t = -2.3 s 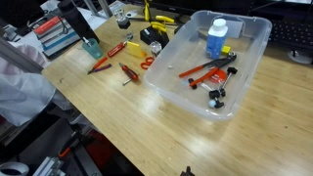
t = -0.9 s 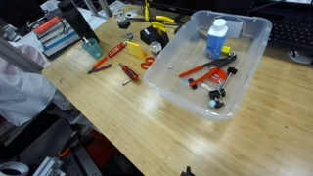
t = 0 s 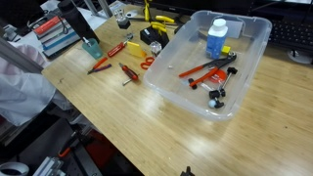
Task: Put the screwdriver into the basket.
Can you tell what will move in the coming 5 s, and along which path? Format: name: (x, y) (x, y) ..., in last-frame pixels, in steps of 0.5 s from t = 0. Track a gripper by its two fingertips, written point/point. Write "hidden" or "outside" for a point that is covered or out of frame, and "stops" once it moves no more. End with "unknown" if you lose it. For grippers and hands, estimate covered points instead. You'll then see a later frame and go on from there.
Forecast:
black two-finger gripper: outside outside outside outside outside outside (44, 57)/(90, 56) (58, 51)/(101, 45) (73, 45)/(112, 35) (95, 43)/(124, 29) (105, 42)/(129, 28)

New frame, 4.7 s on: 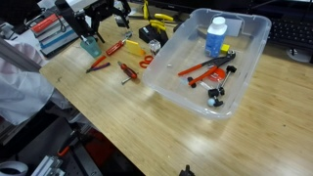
red and black screwdriver: (128, 70) (128, 70) (128, 70) (128, 70) (128, 70) (128, 70) (128, 70) (128, 71) (127, 65) (123, 51) (140, 47)
black two-finger gripper: (104, 43)/(128, 28) (106, 42)/(130, 27) (109, 54)/(131, 42) (115, 64)/(133, 53) (115, 69)/(132, 58) (115, 75)/(132, 65) (118, 78)/(132, 69) (123, 76)/(131, 70) (123, 69)/(130, 64) (119, 53)/(127, 48) (136, 48)/(146, 44)

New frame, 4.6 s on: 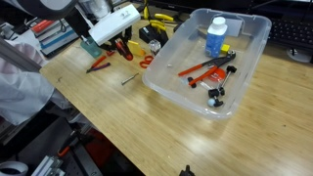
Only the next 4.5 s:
red and black screwdriver: (122, 48) (145, 47) (168, 46) (179, 58) (183, 72) (182, 79) (175, 79) stops
clear plastic bin: (208, 62) (208, 62) (208, 62) (208, 62) (206, 62) (204, 61) (202, 60) stops
round red lid: (217, 74) (217, 74) (217, 74) (217, 74) (215, 75) (213, 75) (211, 77) stops
metal clamp with black knobs: (222, 87) (222, 87) (222, 87) (222, 87) (219, 87) (215, 87) (212, 88) (211, 88) stops
pale blue ball: (211, 102) (211, 102) (211, 102) (211, 102) (209, 101) (203, 101) (198, 102) (197, 101) (194, 101) (194, 101)
small black knob: (192, 82) (192, 82) (192, 82) (192, 82) (190, 82) (187, 81) (185, 80) stops
black two-finger gripper: (118, 50)/(126, 45) (141, 47)/(151, 44) (164, 44)/(175, 43) (175, 55)/(187, 55) (174, 63)/(188, 63) (169, 64)/(187, 62) (165, 63)/(189, 60) (160, 58)/(184, 54) (146, 44)/(170, 36) (128, 50)/(153, 42)

